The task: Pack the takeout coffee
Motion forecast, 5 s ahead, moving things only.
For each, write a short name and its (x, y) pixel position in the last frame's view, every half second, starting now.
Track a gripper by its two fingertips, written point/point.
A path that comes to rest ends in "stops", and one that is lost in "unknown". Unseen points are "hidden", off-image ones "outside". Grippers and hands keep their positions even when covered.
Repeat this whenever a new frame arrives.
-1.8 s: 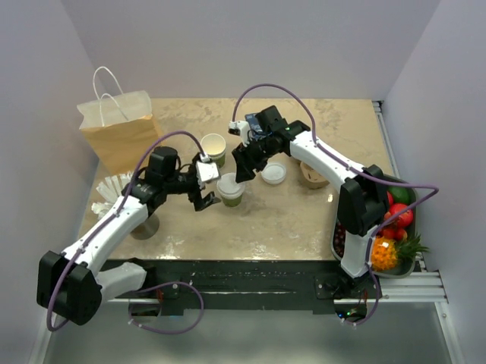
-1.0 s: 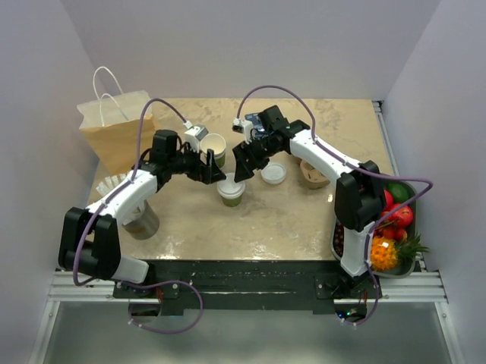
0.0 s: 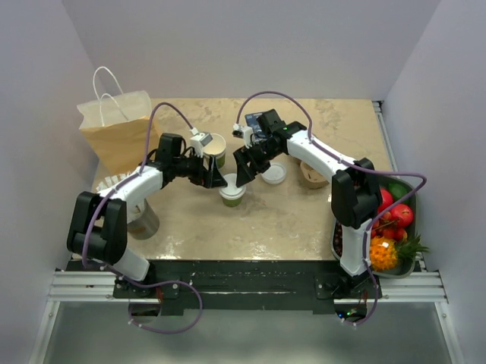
robot's left gripper: (213, 179)/(226, 184) (216, 180)/(227, 185) (214, 181)/(224, 188) (213, 186)/(221, 192) (213, 188)/(221, 194) (210, 185)/(221, 186) (204, 189)/(217, 190) (211, 177)/(220, 178) (211, 180)/(220, 181) (210, 178)/(222, 178) (209, 175)/(223, 176)

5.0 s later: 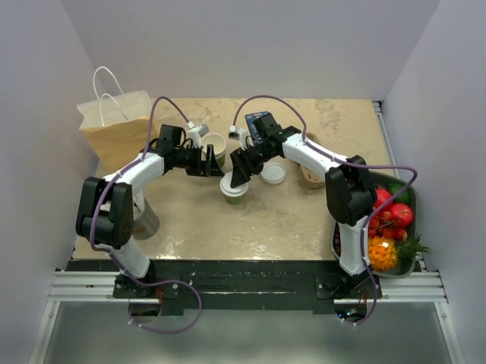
green cup with white lid: (234, 188) (236, 188) (236, 185) (238, 186) (239, 186) (240, 186) (241, 186) (241, 185) (242, 183) (242, 182) (239, 181)
robot's left gripper: (209, 175)/(223, 176) (214, 172)/(228, 175) (211, 171)/(224, 174) (217, 177)/(226, 181) (223, 176)/(232, 182) (224, 178)/(233, 185) (227, 183)/(236, 192) (227, 182)/(238, 190) (227, 179)/(240, 188) stops
robot's right gripper: (232, 187)/(240, 180) (232, 187)/(240, 179) (236, 180)/(245, 173) (238, 175)/(243, 173) (241, 183)/(248, 180) (242, 186)/(248, 181) (240, 184)/(247, 181) stops

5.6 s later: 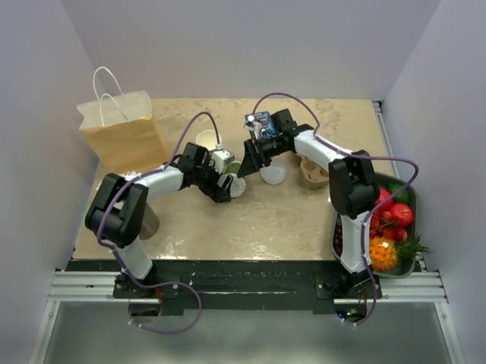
green cup with white lid: (235, 180) (244, 183) (251, 183) (253, 180) (253, 176) (245, 175) (234, 189) (232, 194) (236, 194) stops
robot's left gripper: (216, 187)/(230, 200) (221, 183)/(232, 197) (231, 177)/(239, 193) (242, 177)/(249, 191) (243, 179)/(245, 183) (234, 174)/(235, 176) (223, 183)/(224, 183) (218, 190)/(221, 189) (220, 183)/(226, 180) (218, 192)/(224, 192) (220, 193)/(226, 194)
robot's right gripper: (238, 176)/(245, 172) (239, 173)/(246, 167) (249, 174)/(256, 161) (260, 169)/(268, 157) (259, 170)/(266, 158) (257, 169)/(264, 159) (253, 164)/(260, 157) (250, 171)/(258, 165) (245, 180)/(253, 174) (246, 183)/(254, 177) (240, 185)/(247, 178)

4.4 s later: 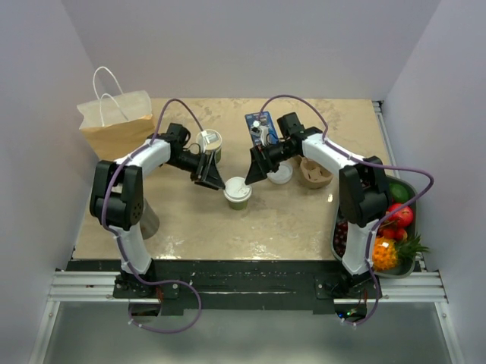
green cup with white lid: (238, 193) (238, 193) (239, 193) (240, 193) (243, 193) (248, 191) (253, 189) (253, 189) (253, 189) (252, 188) (243, 181)
open green paper cup: (210, 146) (210, 146) (210, 146) (210, 146) (208, 138) (207, 133) stops
robot's left gripper: (219, 188)/(225, 187) (219, 194)/(224, 195) (222, 194)/(228, 195) (220, 197)/(228, 197) (214, 203)/(225, 205) (222, 186)/(232, 190) (220, 178)/(228, 187) (222, 144)/(231, 162) (213, 109)/(229, 131) (190, 101)/(212, 120) (164, 77)/(192, 95)
robot's right gripper: (246, 183)/(254, 176) (243, 185)/(250, 178) (238, 187)/(247, 181) (238, 187)/(246, 182) (238, 188)/(246, 184) (241, 186)/(247, 182) (245, 173)/(249, 167) (260, 143)/(270, 129) (279, 190)/(286, 170) (264, 199)/(271, 177) (255, 193)/(264, 173)

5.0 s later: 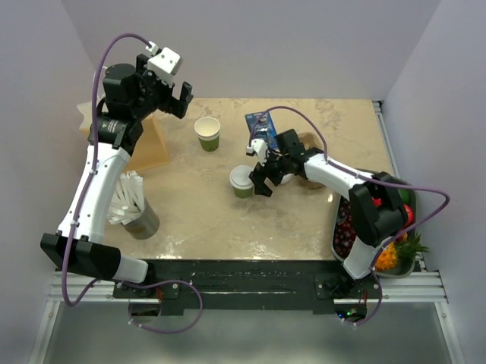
brown pulp cup carrier: (311, 160) (311, 160) (311, 160) (311, 160) (311, 160) (312, 159) (312, 158) (318, 147) (326, 135) (314, 168) (302, 201)
brown pulp cup carrier: (311, 162) (311, 162) (311, 162) (311, 162) (311, 162) (312, 162) (312, 161) (314, 155) (317, 147) stops
robot's left gripper: (165, 77)/(192, 95) (168, 74)/(194, 90) (194, 82)/(215, 97) (194, 80)/(216, 94) (196, 80)/(218, 95) (197, 82)/(219, 96) (198, 82)/(219, 97) (199, 82)/(220, 97) (203, 83)/(224, 99) (206, 84)/(226, 102) (189, 72)/(212, 92)
robot's right gripper: (255, 193)/(264, 173) (287, 153)/(305, 140) (298, 157)/(311, 151) (302, 158)/(313, 153) (304, 158)/(314, 154) (305, 159)/(315, 155) (307, 157)/(315, 154) (313, 148)/(321, 146) (320, 133)/(327, 130) (318, 132)/(324, 127) (302, 199)/(301, 190)

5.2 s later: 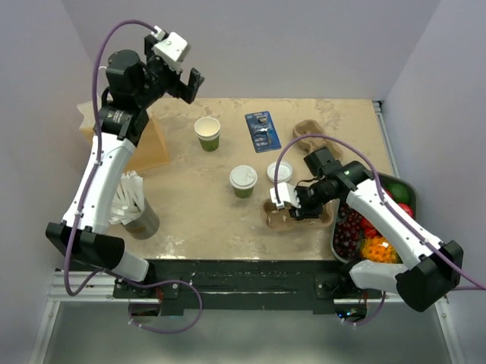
green cup with white lid: (243, 181) (243, 181) (243, 181) (243, 181) (244, 180) (247, 174) (254, 162) stops
metal holder with wrapped straws: (132, 210) (132, 210) (132, 210) (132, 210) (132, 210) (132, 210) (132, 210) (132, 210) (116, 216) (103, 221) (105, 221)
robot's left gripper: (175, 56)/(202, 77) (122, 68)/(155, 95) (205, 166)/(217, 189) (206, 187)/(222, 201) (216, 191)/(233, 199) (231, 183)/(245, 189) (238, 169)/(252, 176) (212, 182)/(221, 201) (153, 217)/(158, 235) (134, 217)/(140, 236) (155, 113)/(174, 135)
robot's right gripper: (296, 217)/(294, 208) (292, 224)/(288, 215) (292, 227)/(287, 207) (279, 207)/(281, 186) (245, 163)/(258, 149) (252, 154)/(268, 142) (258, 150)/(274, 139) (258, 144)/(275, 133) (260, 144)/(277, 132) (259, 151)/(276, 140) (259, 147)/(276, 136)

